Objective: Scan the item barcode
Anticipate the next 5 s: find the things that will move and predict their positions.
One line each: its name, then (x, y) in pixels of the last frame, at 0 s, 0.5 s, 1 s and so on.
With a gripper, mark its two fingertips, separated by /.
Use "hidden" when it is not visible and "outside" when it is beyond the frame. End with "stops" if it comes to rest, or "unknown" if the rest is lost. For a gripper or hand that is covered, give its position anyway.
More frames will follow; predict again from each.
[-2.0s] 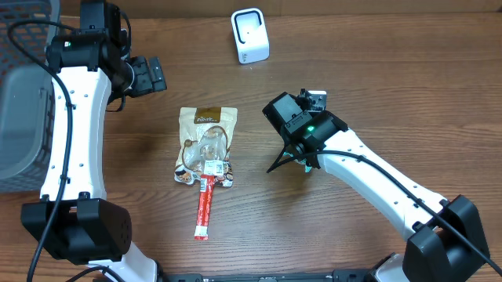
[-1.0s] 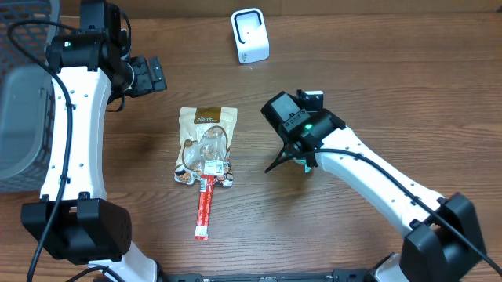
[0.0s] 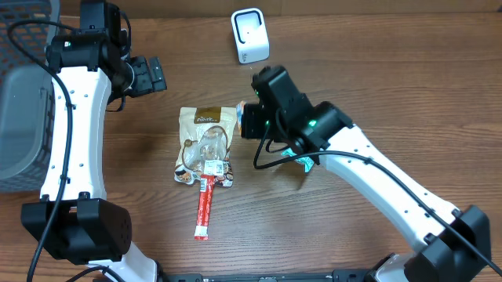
small orange packet: (244, 116) (237, 145) (237, 152) (238, 154) stops
teal packet: (310, 144) (310, 144) (310, 144) (310, 144) (310, 144) (310, 144) (310, 144) (310, 144) (308, 144) (300, 138) (290, 145)
robot's right gripper: (246, 123)/(246, 123) (237, 151)/(237, 151) (236, 154)/(236, 154) (236, 154)/(242, 155) (235, 154)/(244, 155) (237, 155)/(247, 156) (236, 143)/(248, 142) (308, 133)/(324, 138) (314, 149)/(328, 155) (314, 148)/(315, 148) (272, 150)/(272, 150)

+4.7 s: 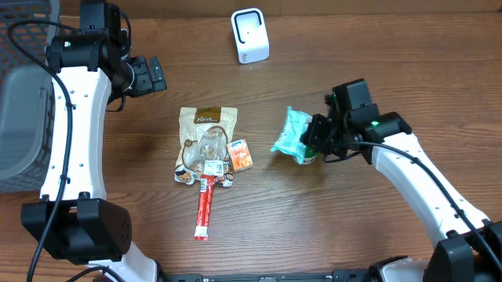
teal packet: (296, 136) (287, 150) (293, 151) (299, 153) (297, 155) (299, 154) (293, 150) stops
small jar with green lid: (307, 150) hidden hidden hidden hidden hidden hidden (333, 152) hidden hidden hidden
robot's right gripper: (303, 140)/(303, 140) (276, 154)/(276, 154) (312, 154)/(312, 154) (288, 149)/(313, 156) (303, 172)/(303, 172) (303, 173)/(303, 173) (277, 152)/(278, 152) (300, 139)/(302, 140) (271, 171)/(273, 172) (259, 154)/(262, 154) (267, 162)/(269, 162)

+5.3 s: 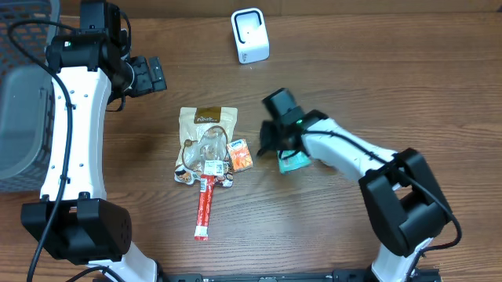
robot's right gripper: (270, 137)/(272, 138) (291, 141)/(293, 142) (320, 141)/(346, 145) (321, 141)/(355, 150) (325, 145)/(349, 148) (322, 144)/(353, 146) (318, 140)/(355, 142) (316, 138)/(353, 144) (316, 136)/(351, 145) (317, 142)/(347, 149) (317, 142)/(347, 150)

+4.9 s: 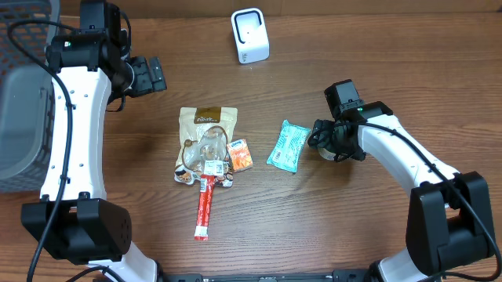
small jar with green lid: (332, 146) (332, 146) (332, 146) (332, 146) hidden hidden (257, 7) (259, 8) (276, 21) (331, 86) (364, 129)
robot's right gripper: (317, 142)/(347, 150) (316, 145)/(347, 152) (316, 143)/(346, 151) (322, 144)/(344, 149) (319, 67)/(346, 70) (256, 15)/(279, 13) outside (245, 5)/(266, 2) outside (355, 75)/(378, 87) (357, 131)/(377, 143)

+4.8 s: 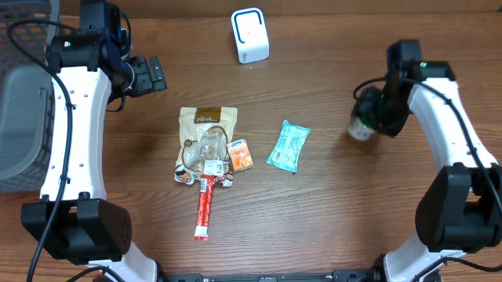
small jar with green lid: (364, 125) (365, 134) (366, 143) stops
robot's right gripper: (354, 117)/(375, 129) (359, 129)/(380, 141) (357, 137)/(378, 147) (357, 138)/(378, 148) (361, 123)/(390, 136) (301, 104)/(328, 108) (285, 133)/(319, 133) stops

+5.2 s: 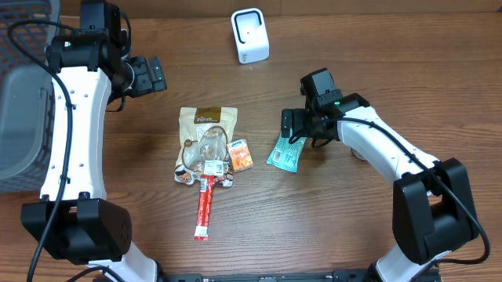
teal packet: (289, 146) (289, 146) (289, 146) (288, 147) (287, 151) (286, 155) (283, 158) (280, 161) stops
robot's left gripper: (121, 96)/(162, 84) (121, 96)/(162, 84) (121, 96)/(162, 84) (121, 96)/(162, 84) (121, 96)/(162, 84) (121, 96)/(162, 84) (121, 96)/(162, 84) (131, 85)/(167, 71) (241, 132)/(241, 132) (267, 151)/(267, 151) (266, 158)/(266, 158)
robot's right gripper: (283, 128)/(317, 128) (290, 117)/(291, 117) (290, 104)/(293, 104) (289, 115)/(290, 115) (294, 121)/(294, 121) (304, 154)/(305, 154) (312, 156)/(319, 157) (306, 155)/(318, 157) (304, 156)/(318, 158) (299, 154)/(312, 156) (295, 161)/(307, 164)

